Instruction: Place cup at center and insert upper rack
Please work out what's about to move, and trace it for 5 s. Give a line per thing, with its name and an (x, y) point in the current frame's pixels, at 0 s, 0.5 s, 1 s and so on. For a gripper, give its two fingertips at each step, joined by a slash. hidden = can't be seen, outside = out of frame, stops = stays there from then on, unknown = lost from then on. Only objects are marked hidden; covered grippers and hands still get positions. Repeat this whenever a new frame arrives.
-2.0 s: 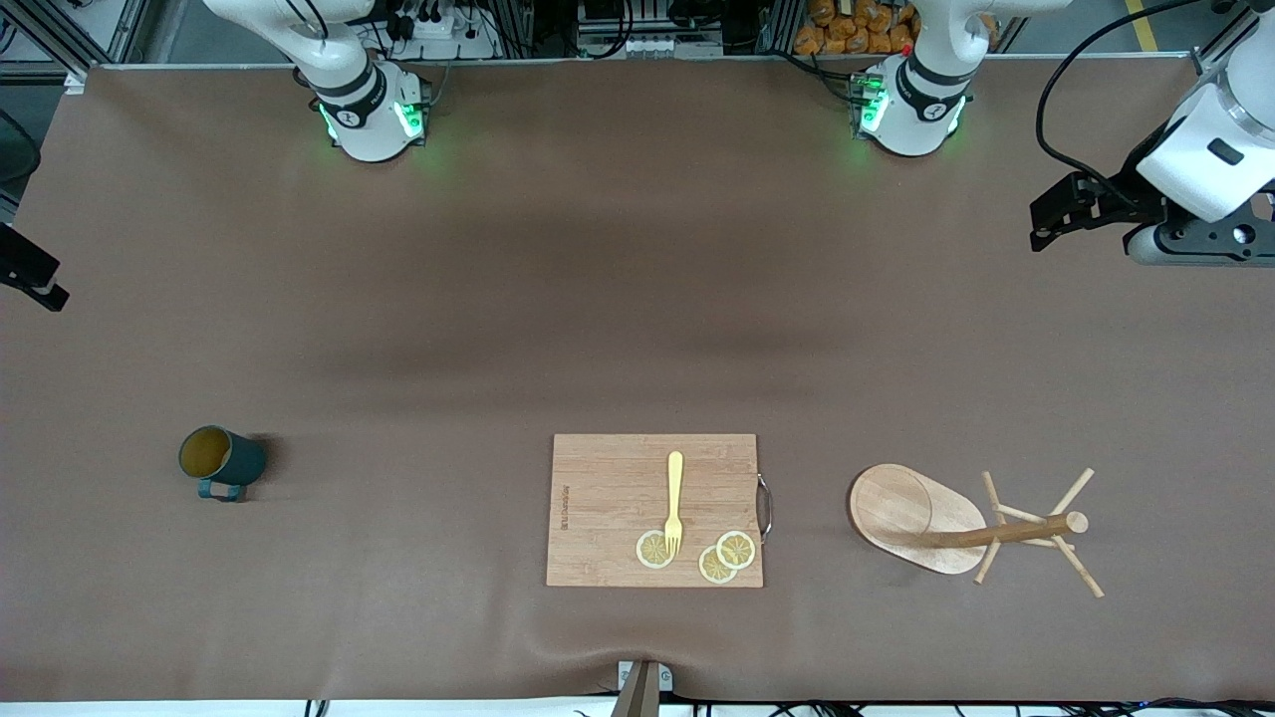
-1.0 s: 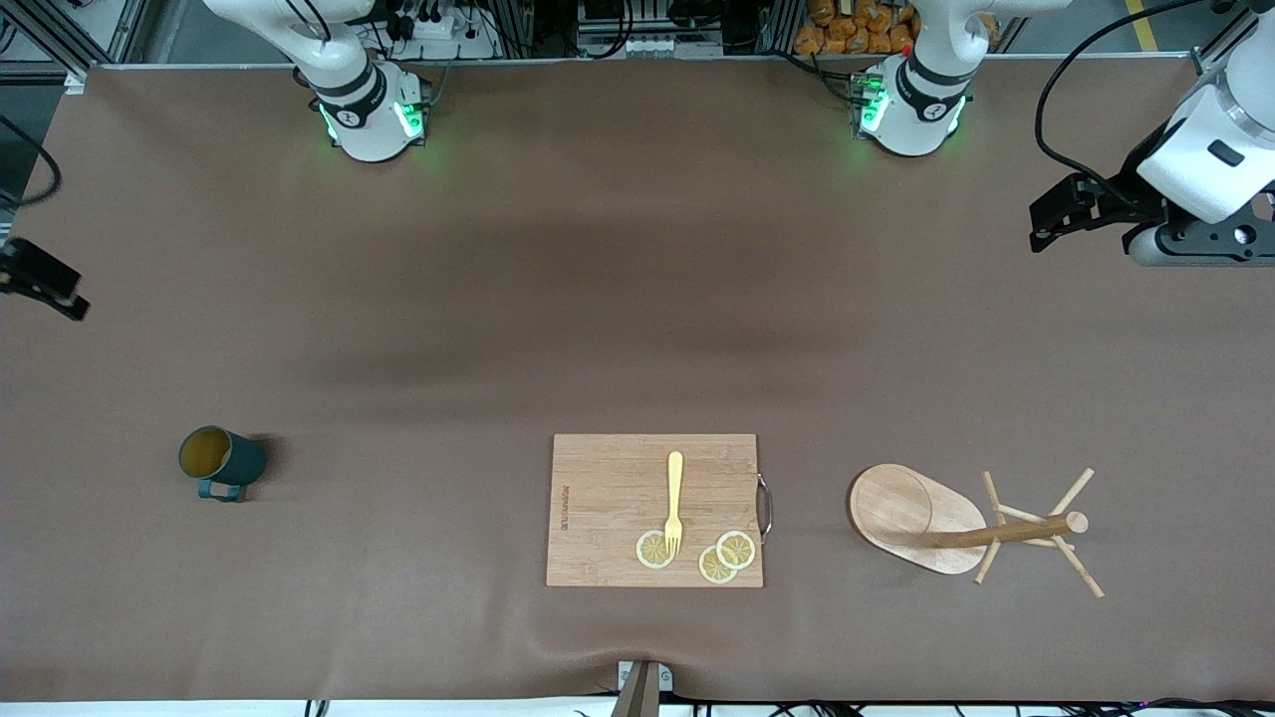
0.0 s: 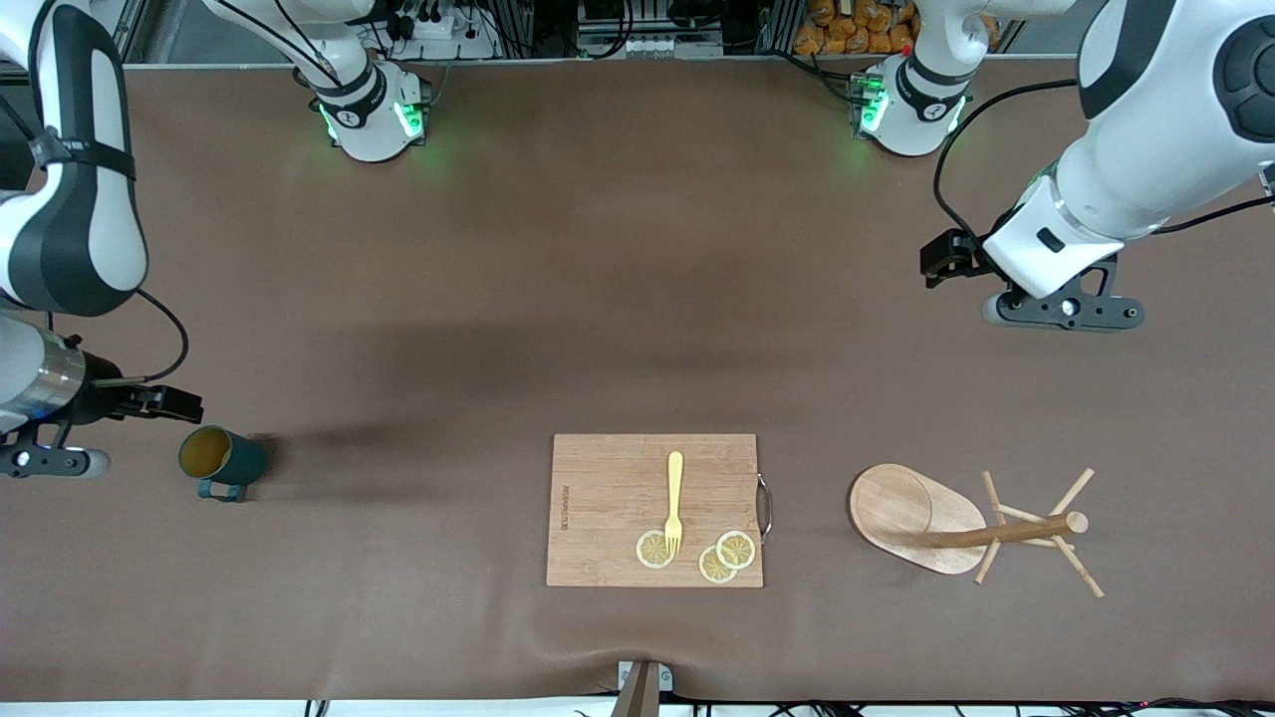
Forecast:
dark teal mug: (223, 460) (223, 460) (223, 460) (223, 460) (223, 460) (224, 459) (230, 454) (235, 451) (263, 438) (340, 410) (433, 375)
robot's left gripper: (932, 281)/(1008, 286) (918, 288)/(991, 293) (908, 288)/(977, 289) (961, 282)/(1040, 291) (981, 253)/(1066, 267) (976, 252)/(1061, 267) stops
robot's right gripper: (123, 412)/(195, 416) (150, 426)/(215, 431) (165, 433)/(227, 436) (191, 441)/(245, 442) (213, 443)/(253, 444) (228, 442)/(256, 442) (243, 444)/(245, 444) (244, 443)/(247, 443) (274, 430)/(277, 430) (351, 408)/(354, 409) (447, 378)/(449, 379)

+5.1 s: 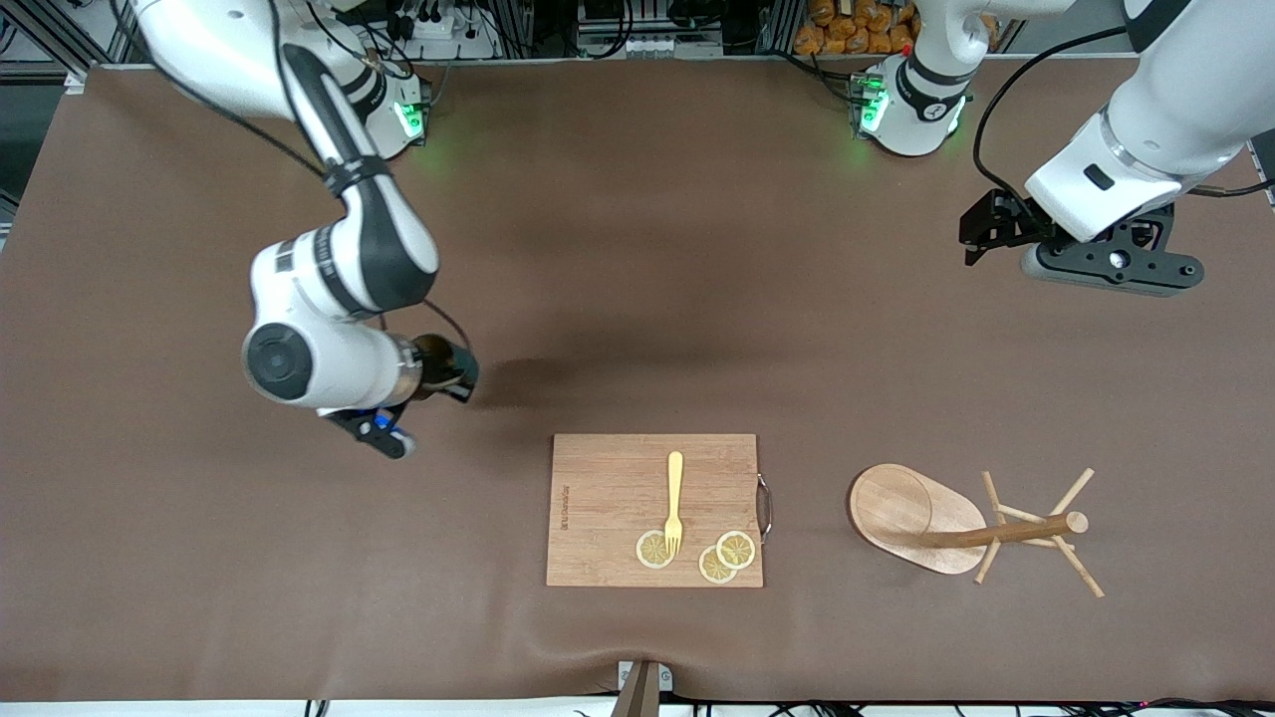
dark teal mug: (444, 370) (529, 339) (604, 316) (641, 308) (659, 306) stops
robot's left gripper: (971, 259)/(1054, 272) (970, 260)/(1053, 272) (969, 261)/(1052, 273) (969, 262)/(1051, 274) (968, 263)/(1050, 275) (964, 263)/(1046, 276) (964, 264)/(1045, 276) (953, 268)/(1034, 280) stops
robot's right gripper: (459, 373)/(462, 374) (539, 350)/(541, 352) (622, 320)/(623, 322) (655, 313)/(657, 315) (677, 315)/(678, 317) (681, 316)/(682, 318) (680, 315)/(681, 317) (674, 312)/(685, 330) (668, 299)/(692, 338) (651, 298)/(677, 345) (601, 317)/(626, 368)

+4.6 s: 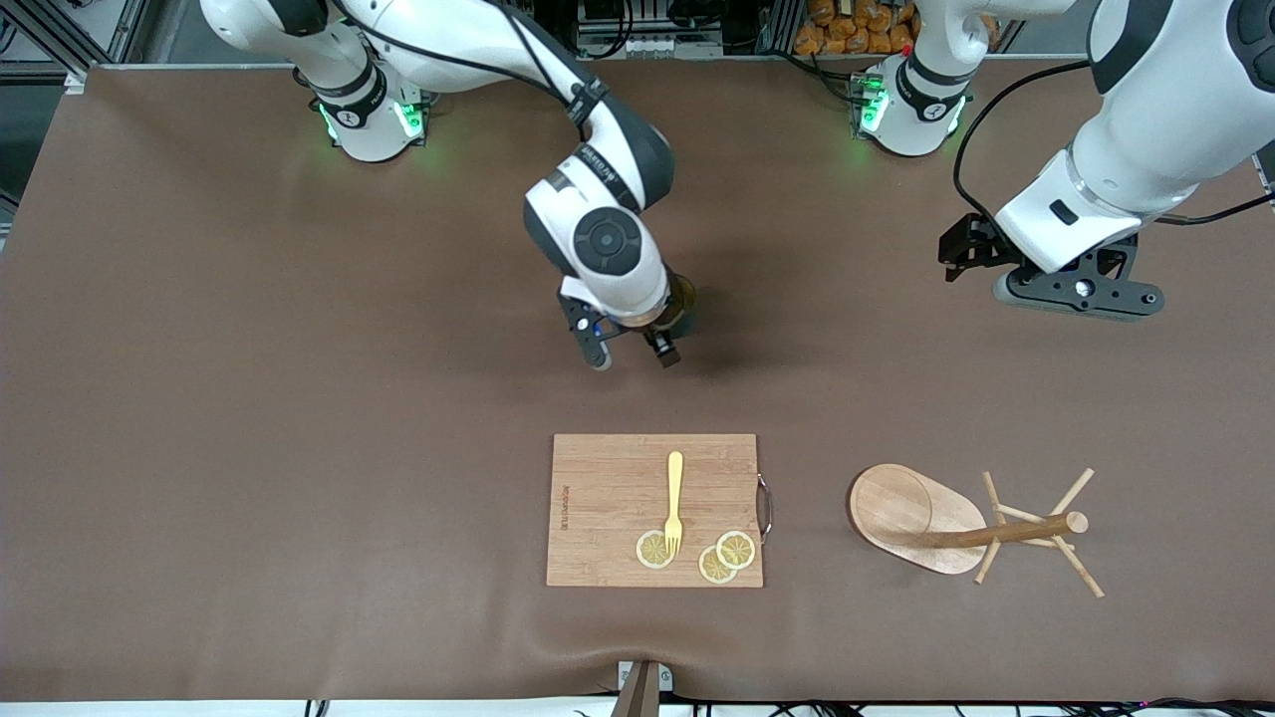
robot's left gripper: (951, 275)/(1031, 287) (944, 277)/(1024, 287) (943, 279)/(1023, 289) (875, 292)/(951, 296) (721, 281)/(790, 277) (609, 281)/(671, 269) (582, 289)/(634, 264) (569, 284)/(619, 262) (586, 284)/(633, 265) (587, 300)/(635, 282) (589, 310)/(637, 296)
robot's right gripper: (641, 303)/(666, 351) (581, 315)/(609, 367) (482, 329)/(522, 376) (368, 346)/(422, 382) (222, 362)/(284, 381) (147, 339)/(210, 350) (147, 315)/(213, 323) (87, 329)/(159, 340) (71, 322)/(147, 333) (48, 322)/(132, 331) (37, 309)/(122, 317)

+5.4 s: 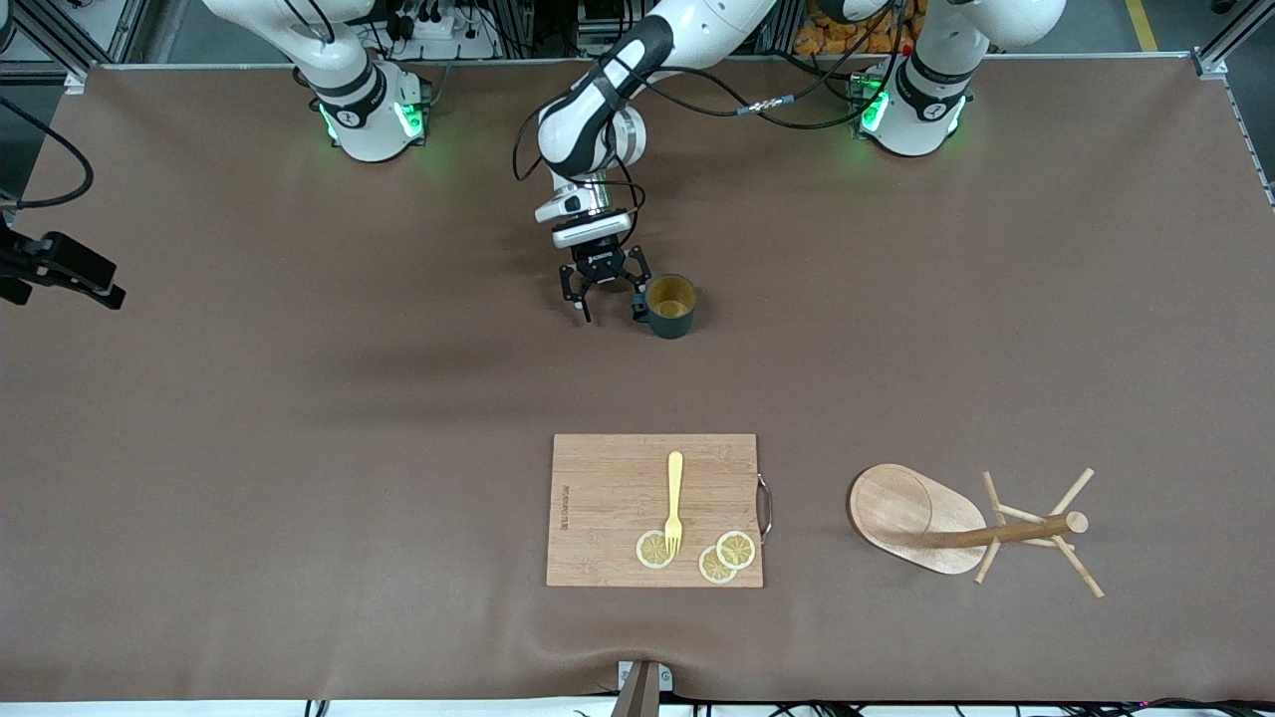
dark teal mug: (667, 305) (667, 305) (656, 311) (644, 315) (643, 315) (705, 337) (748, 348) (777, 354) (804, 361) (832, 361) (872, 381)
robot's left gripper: (592, 319)/(639, 306) (597, 327)/(644, 314) (613, 331)/(629, 326) (612, 333)/(614, 332) (605, 339)/(608, 337) (659, 370)/(662, 368) (701, 388)/(703, 386) (734, 395)/(735, 392) (760, 393)/(761, 390) (816, 408)/(817, 405) (864, 431)/(864, 427)
robot's right gripper: (30, 297)/(117, 301) (17, 286)/(103, 292) (33, 284)/(116, 287) (31, 283)/(114, 286) (30, 274)/(113, 277) (29, 272)/(112, 275) (23, 272)/(108, 275) stops

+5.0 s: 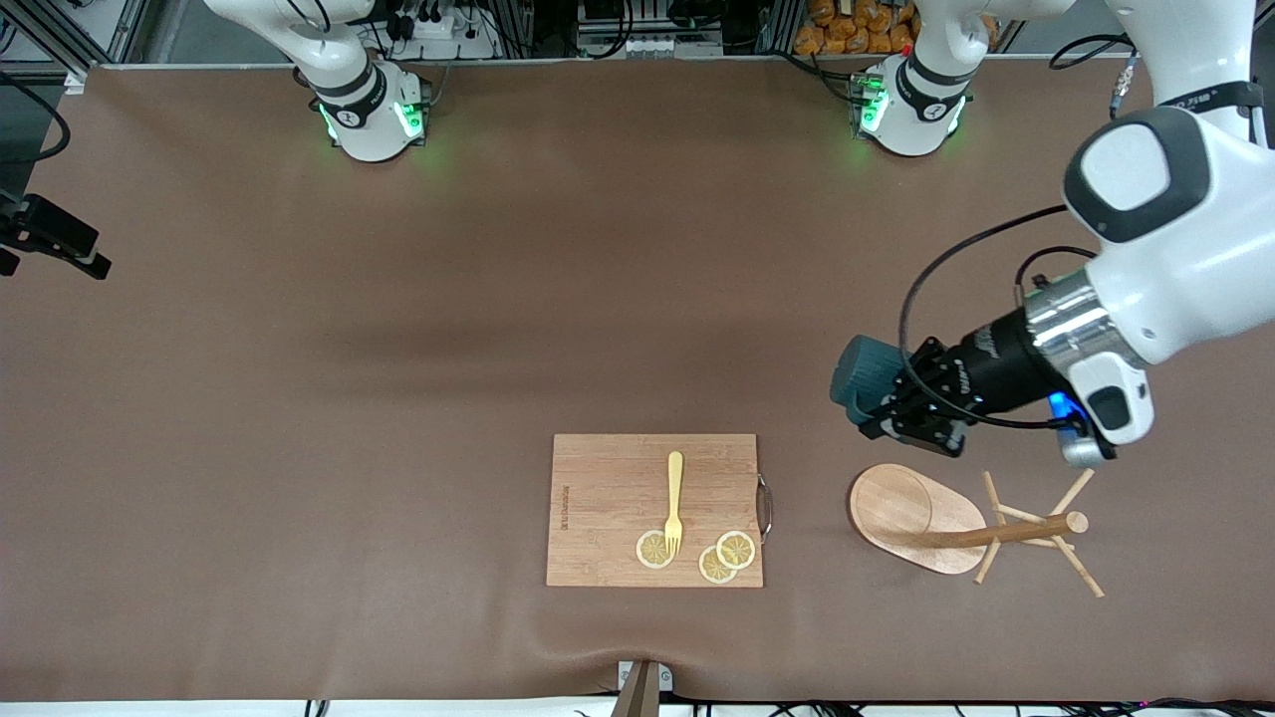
dark teal mug: (871, 380) (916, 424) (959, 459) (962, 471) (966, 481) (970, 495) (983, 508) (987, 515) (989, 516) (998, 529) (992, 508)
robot's left gripper: (863, 430)/(863, 427) (921, 476)/(920, 472) (966, 497)/(965, 494) (974, 503)/(973, 500) (988, 517)/(986, 515) (987, 528)/(985, 526) (1008, 546)/(1005, 544) (1012, 553)/(1009, 550) (1012, 553)/(1009, 550) (1027, 558)/(1017, 548) (1064, 572)/(1015, 527)

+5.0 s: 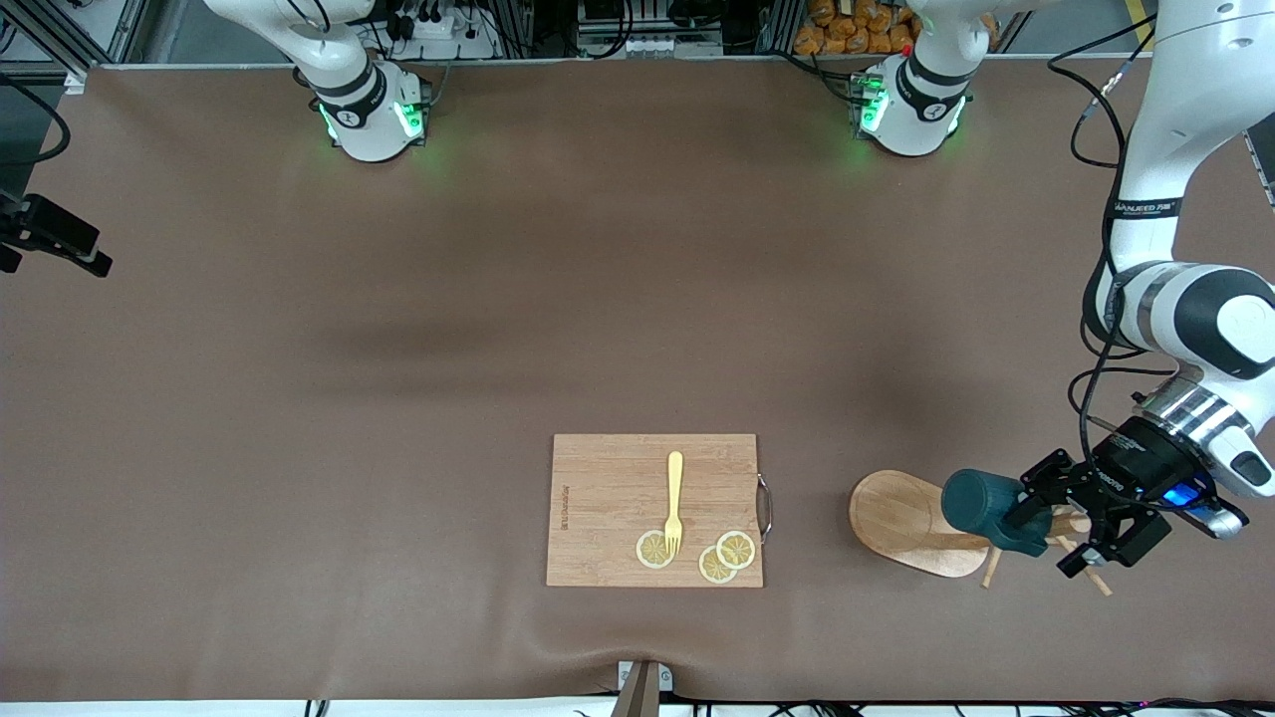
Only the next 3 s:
robot's left gripper: (1063, 572)/(1014, 528) (1088, 559)/(1038, 513) (1100, 518)/(1084, 479) (1035, 445)/(1079, 419) (1007, 358)/(1075, 348) (994, 250)/(1076, 252) (1010, 217)/(1097, 224)

